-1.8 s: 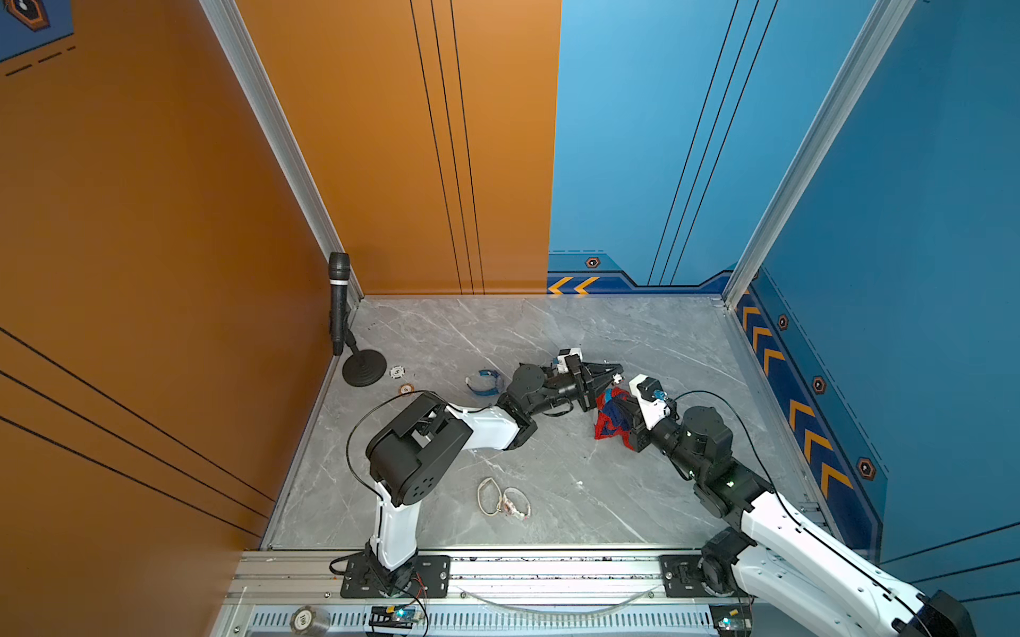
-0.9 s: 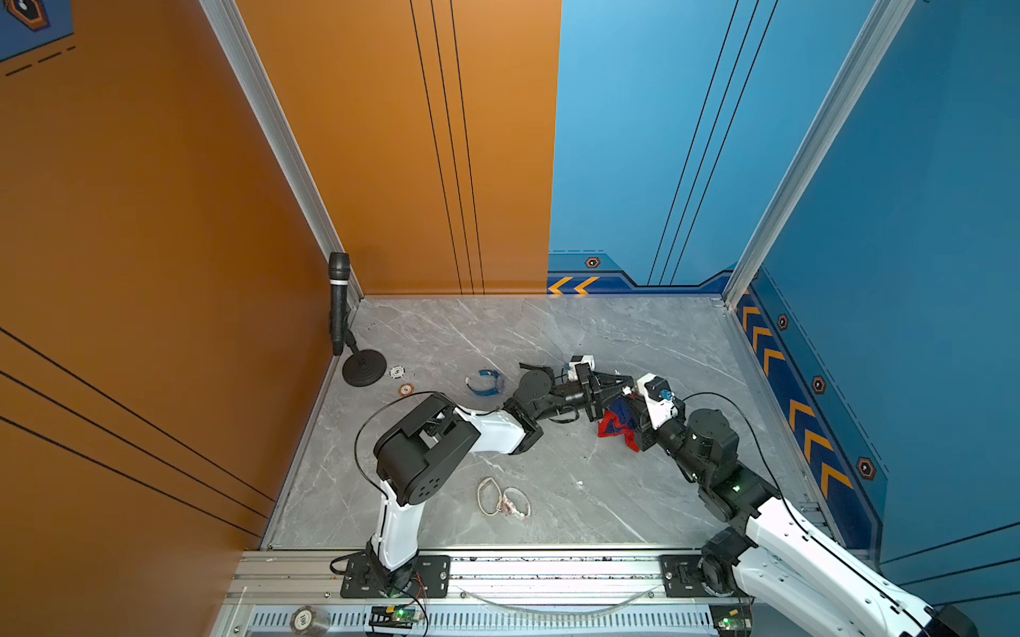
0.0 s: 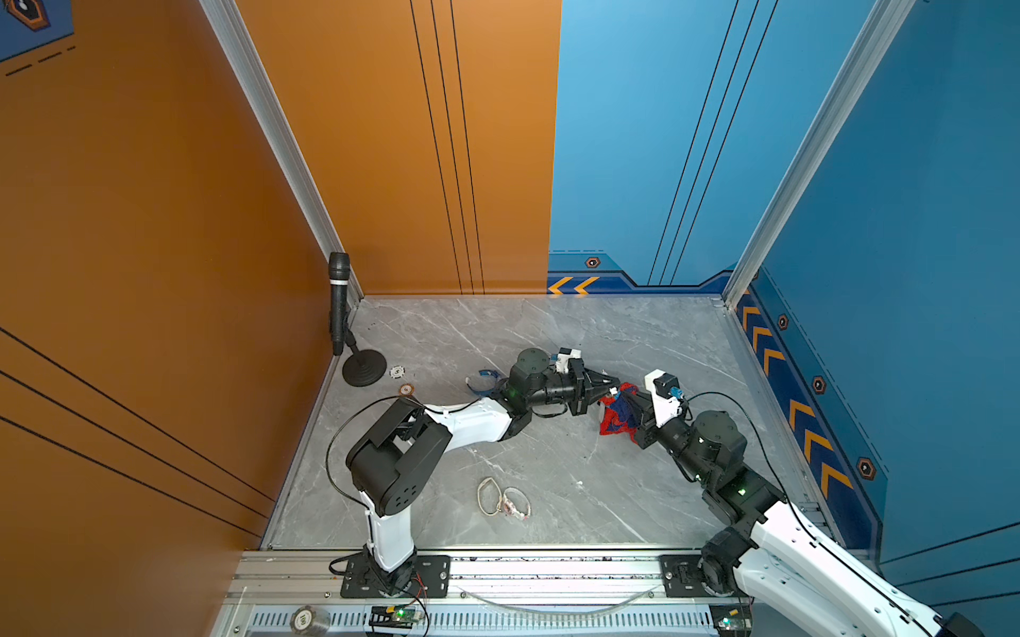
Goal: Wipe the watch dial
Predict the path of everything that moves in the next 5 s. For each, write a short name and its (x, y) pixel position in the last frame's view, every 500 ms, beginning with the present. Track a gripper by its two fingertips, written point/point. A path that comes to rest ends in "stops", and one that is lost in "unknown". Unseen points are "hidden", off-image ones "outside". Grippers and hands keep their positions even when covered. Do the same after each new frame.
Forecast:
red and blue cloth: (622, 414) (636, 400) (632, 409) (627, 416) (624, 419) (625, 420) (627, 419) (666, 411) stops
small silver watch: (614, 390) (615, 390) (616, 377) (621, 372) (630, 378) (631, 384) (624, 390) (616, 386) (606, 393) (599, 403) (596, 404)
robot's left gripper: (619, 384)/(619, 384) (621, 384)/(621, 383) (618, 374)/(618, 374) (629, 361)/(629, 361) (639, 372)/(639, 372) (640, 374)/(640, 374) (627, 383)/(627, 383) (621, 384)/(621, 384) (614, 389)/(614, 389) (608, 403)/(608, 403) (595, 406)/(599, 407)
robot's right gripper: (627, 391)/(628, 390) (650, 372)/(651, 371) (658, 372)/(659, 372) (627, 393)/(628, 393) (628, 393)/(629, 393) (630, 393)/(631, 392) (632, 395)/(633, 394) (688, 371)/(689, 371) (694, 380)/(695, 380) (688, 384)/(690, 385) (688, 386)/(690, 386)

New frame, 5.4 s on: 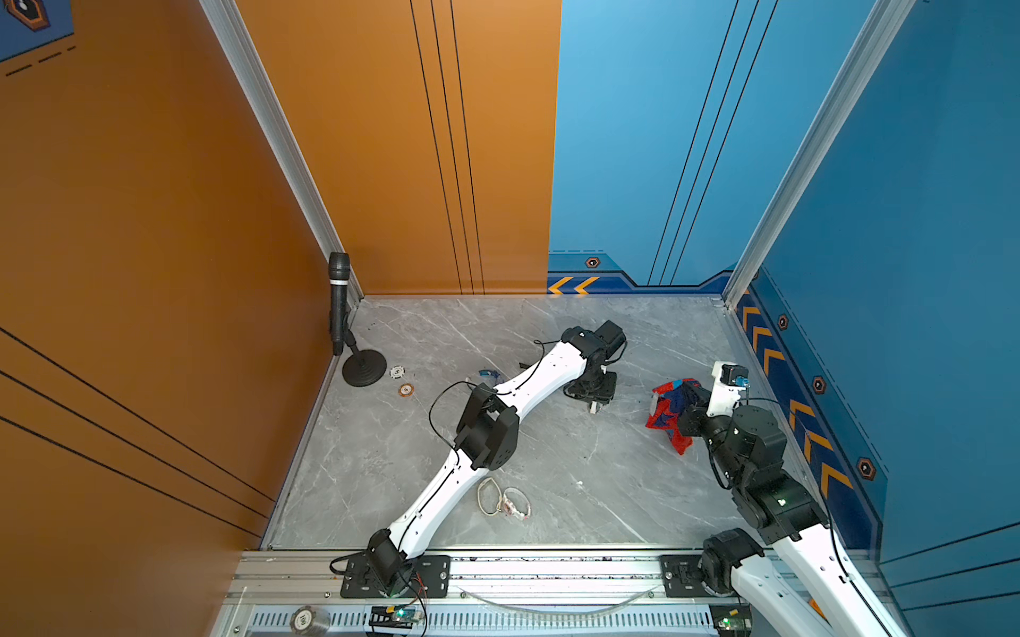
red and blue cloth: (674, 412) (669, 414) (662, 416) (649, 422) (639, 428) (638, 430) stops
robot's left gripper: (593, 402)/(606, 403) (581, 393)/(602, 397) (554, 423)/(574, 428) (520, 459)/(539, 462) (528, 488)/(544, 491) (527, 505)/(542, 511) (520, 501)/(535, 510) (523, 500)/(536, 511) (527, 506)/(532, 524) (518, 510)/(518, 526) (514, 508)/(513, 523)
robot's right gripper: (689, 385)/(690, 385) (682, 385)/(683, 385) (673, 388)/(675, 388) (643, 399)/(645, 399) (637, 402)/(638, 402) stops

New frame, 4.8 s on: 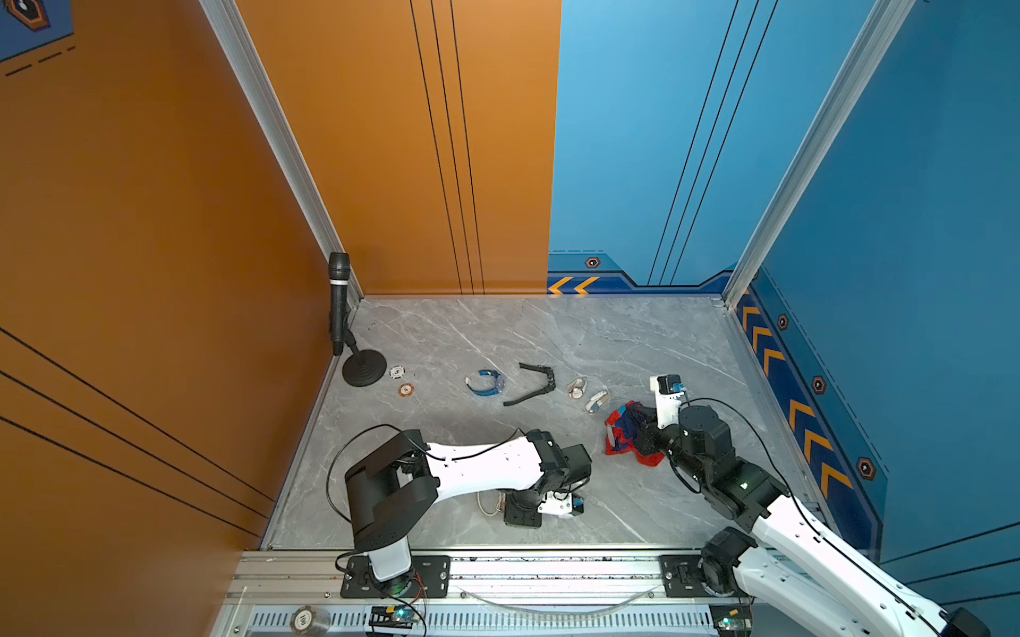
red and blue cloth: (631, 433) (631, 433) (635, 431) (643, 424) (631, 424) (612, 428) (598, 430) (592, 430) (586, 433) stops
white watch with rose-gold dial: hidden (504, 503) (516, 482) (543, 440) (579, 398) (584, 401) (584, 403) (577, 404) (573, 412) (571, 416) hidden
robot's left gripper: (515, 507)/(515, 523) (513, 508)/(512, 521) (519, 506)/(519, 506) (547, 420)/(547, 420) (581, 384)/(581, 383) (592, 375)/(592, 375) (592, 392)/(592, 392) (580, 391)/(580, 391) (576, 396)/(576, 396) stops
robot's right gripper: (632, 409)/(633, 409) (632, 409)/(633, 409) (632, 409)/(633, 409) (659, 393)/(660, 393) (633, 401)/(634, 401) (607, 408)/(608, 407) (598, 409)/(599, 409) (592, 407)/(593, 406) (585, 410)/(586, 409) stops

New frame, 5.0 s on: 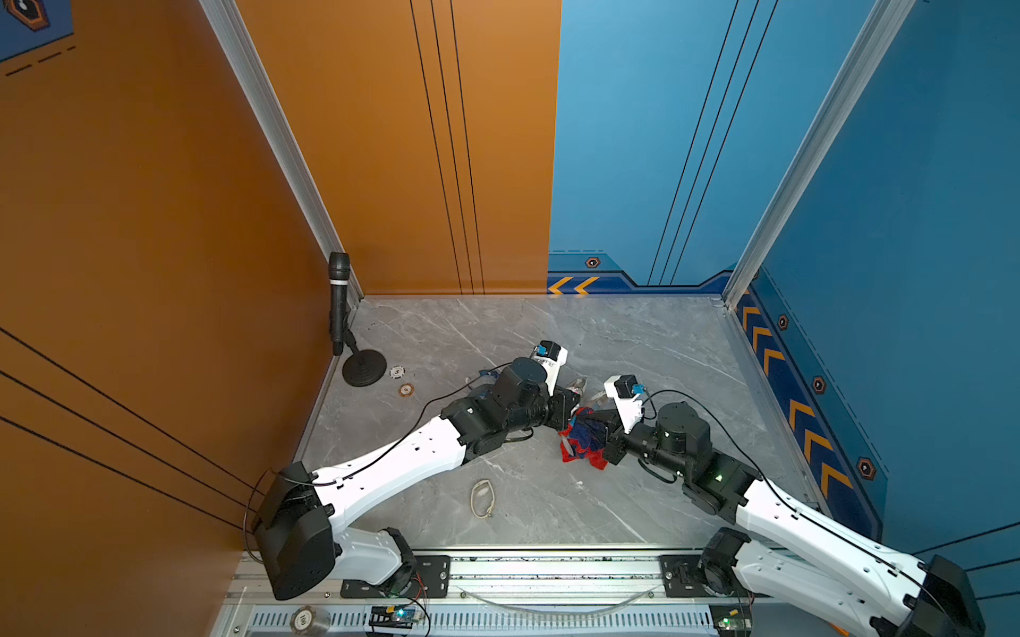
red and blue cloth: (585, 436) (584, 438) (585, 438) (586, 439) (596, 437) (599, 443) (604, 438) (614, 435) (603, 441) stops
robot's left gripper: (579, 399)/(579, 399) (585, 398)/(585, 398) (592, 397)/(592, 397) (591, 399)/(592, 399) (589, 416)/(589, 416) (591, 407)/(591, 407) (595, 397)/(595, 397) (593, 395)/(593, 395) (596, 400)/(596, 400) stops
robot's right gripper: (582, 415)/(582, 415) (583, 414)/(584, 413) (586, 414)/(587, 413) (587, 416)/(588, 416) (593, 408)/(594, 408) (599, 416)/(599, 416) (618, 412)/(619, 412) (623, 412)/(624, 412) (604, 420)/(605, 419) stops

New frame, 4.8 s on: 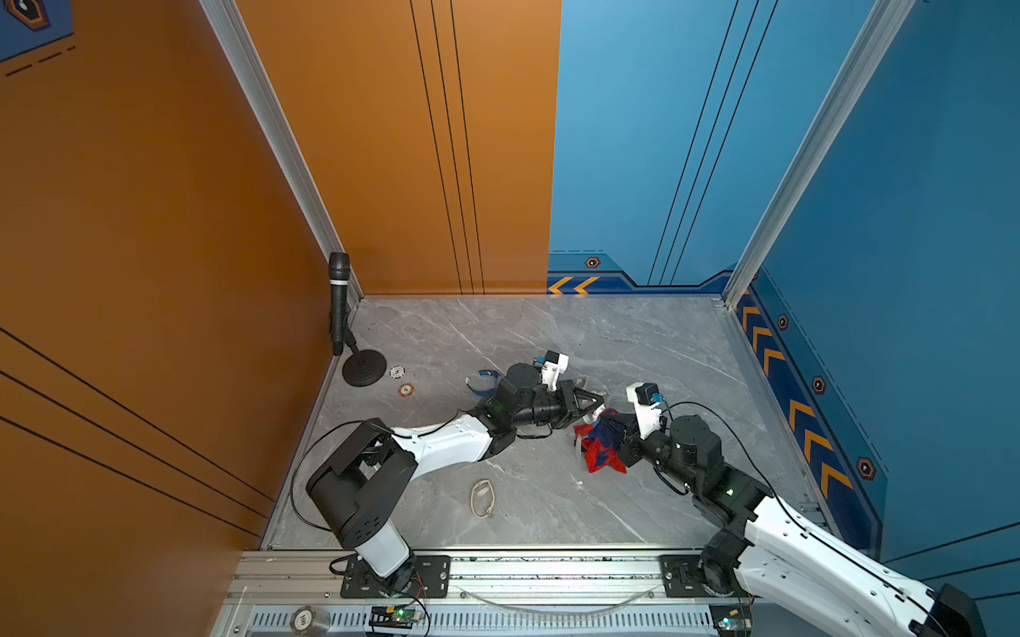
robot's left gripper: (603, 403)/(604, 403) (605, 403)/(605, 403) (606, 403)/(606, 403) (607, 404)/(607, 404) (608, 404)/(608, 404) (607, 406)/(607, 406) (618, 420)/(618, 420) (608, 414)/(608, 414) (591, 402)/(591, 402) (602, 406)/(602, 406) (603, 406)/(603, 405)
robot's right gripper: (606, 415)/(607, 415) (606, 414)/(607, 414) (608, 413)/(609, 413) (611, 412)/(613, 412) (609, 413)/(611, 413) (604, 417)/(605, 416) (616, 409)/(617, 408) (629, 403)/(630, 403) (613, 416)/(614, 416) (603, 416)/(604, 416) (604, 415)/(605, 415)

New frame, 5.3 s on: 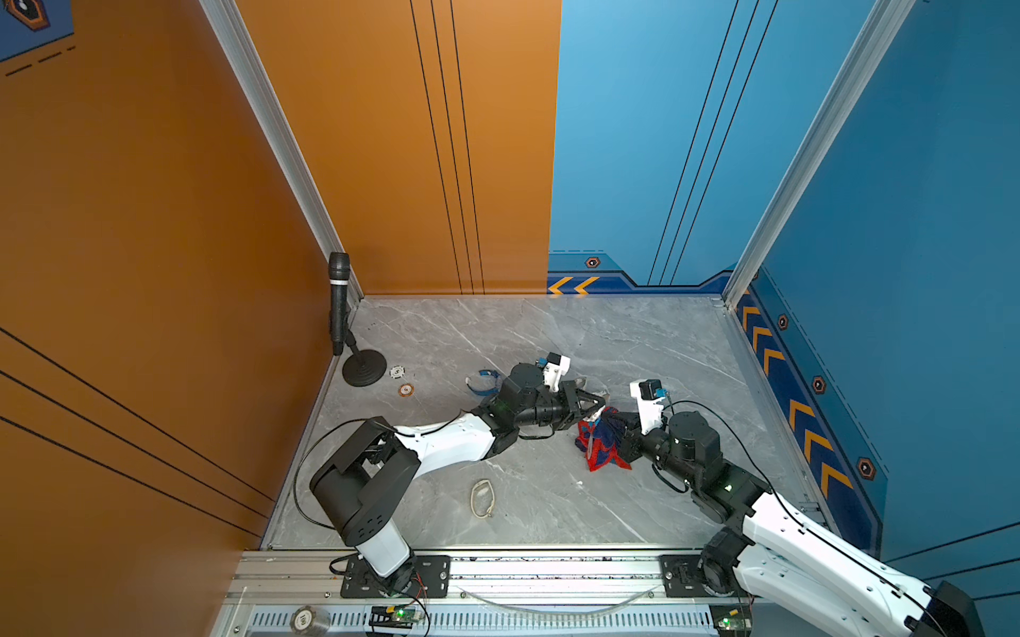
red and blue cloth: (604, 438) (605, 435) (607, 433) (607, 433) (617, 431) stops
white watch with rose-gold dial: (596, 412) (600, 410) (602, 408) (605, 406) (609, 409) (609, 408) (607, 406) (615, 411) stops
robot's left gripper: (605, 404)/(605, 404) (607, 402)/(607, 402) (610, 397)/(611, 397) (612, 396)/(613, 396) (613, 395)/(613, 395) (614, 396)/(614, 396) (613, 395)/(613, 395) (617, 397)/(617, 397) (621, 396)/(621, 396) (624, 399)/(624, 399) (629, 406)/(629, 406)
robot's right gripper: (606, 415)/(607, 414) (608, 413)/(609, 413) (611, 408)/(613, 408) (614, 410)/(615, 410) (632, 409)/(633, 409) (629, 405)/(630, 405) (620, 402)/(621, 402) (641, 409)/(642, 409) (644, 407)/(645, 407) (632, 408)/(633, 408) (631, 400)/(632, 400)

